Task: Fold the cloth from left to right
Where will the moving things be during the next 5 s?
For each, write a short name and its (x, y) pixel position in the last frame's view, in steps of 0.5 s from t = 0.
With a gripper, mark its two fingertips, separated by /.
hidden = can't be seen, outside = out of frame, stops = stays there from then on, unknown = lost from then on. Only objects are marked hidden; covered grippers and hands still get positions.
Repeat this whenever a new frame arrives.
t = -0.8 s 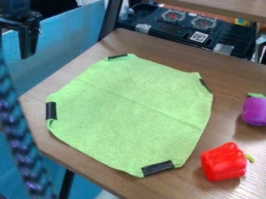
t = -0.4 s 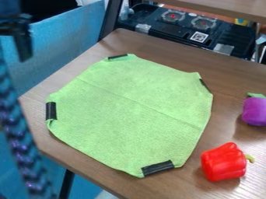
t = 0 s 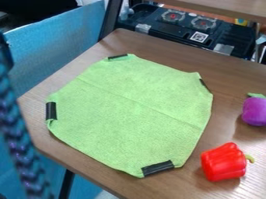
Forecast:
green cloth: (130, 114) (130, 114) (130, 114) (130, 114) (130, 114) (119, 116) (114, 119) (124, 120) (134, 117) (143, 109) (146, 103)
robot gripper: (10, 71)/(0, 74) (21, 95)/(0, 102) (40, 111)/(10, 120) (53, 112)/(24, 120) (54, 109)/(44, 113) (43, 111)/(38, 113) (49, 106)/(44, 107) (88, 93)/(84, 95) (125, 76)/(120, 77) (154, 54)/(149, 55) (164, 46)/(158, 46)

